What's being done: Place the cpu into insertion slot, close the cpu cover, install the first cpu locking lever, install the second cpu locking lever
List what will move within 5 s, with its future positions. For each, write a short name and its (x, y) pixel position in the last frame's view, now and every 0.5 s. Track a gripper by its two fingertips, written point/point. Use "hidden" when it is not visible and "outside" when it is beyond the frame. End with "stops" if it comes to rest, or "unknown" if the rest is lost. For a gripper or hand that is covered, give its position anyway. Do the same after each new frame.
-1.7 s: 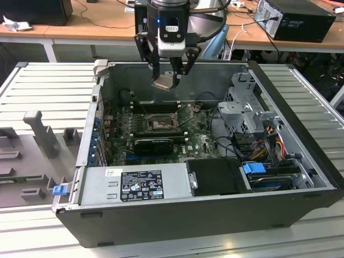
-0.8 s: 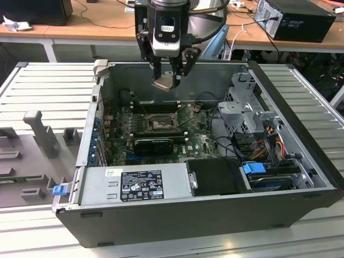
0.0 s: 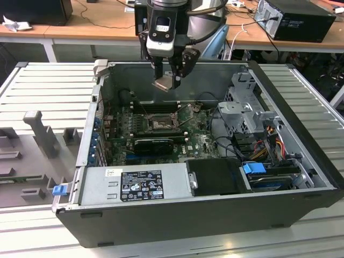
square silver CPU: (166, 83) (166, 83) (166, 83) (166, 83) (167, 83) (167, 83) (168, 84) (168, 84) (168, 86) (169, 87) (168, 89)
gripper: (175, 88)/(160, 80) (175, 89)/(161, 80) (175, 89)/(162, 80) (175, 89)/(162, 80) (174, 90)/(163, 80) (174, 90)/(164, 80) (174, 91)/(165, 80) (174, 91)/(166, 80) (173, 92)/(167, 81) (172, 94)/(168, 82) (172, 96)/(168, 84)

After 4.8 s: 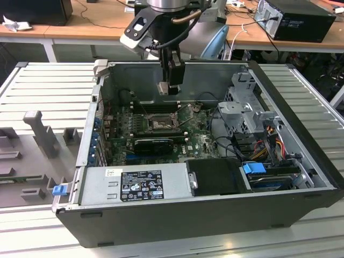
square silver CPU: (169, 88) (168, 91) (167, 92) (167, 94) (167, 95) (167, 96) (167, 97) (166, 98) (166, 99) stops
gripper: (172, 95)/(168, 84) (172, 98)/(167, 87) (171, 100)/(167, 89) (171, 101)/(166, 90) (170, 103)/(166, 91) (170, 104)/(165, 92) (169, 105)/(166, 93) (169, 106)/(166, 94) (169, 107)/(166, 95) stops

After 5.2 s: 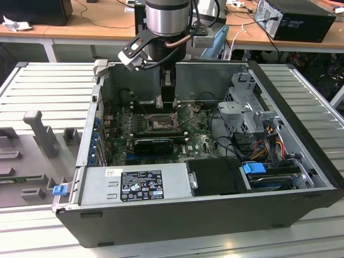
square silver CPU: (167, 102) (167, 104) (167, 106) (166, 110) (166, 112) (166, 113) (165, 117) (164, 119) stops
gripper: (168, 110)/(167, 98) (168, 111)/(168, 100) (168, 114)/(167, 102) (168, 118)/(166, 106) (167, 119)/(165, 107) (167, 120)/(165, 109) (165, 124)/(163, 113) (164, 126)/(163, 115) (164, 128)/(163, 116) stops

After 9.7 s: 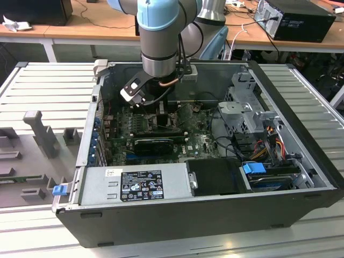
gripper: (162, 129)/(161, 118) (162, 129)/(161, 117) (162, 128)/(161, 115) (162, 125)/(161, 118) (162, 121)/(161, 120) (162, 119)/(162, 119) (165, 119)/(165, 119) (166, 118)/(166, 118) (166, 115)/(166, 115) stops

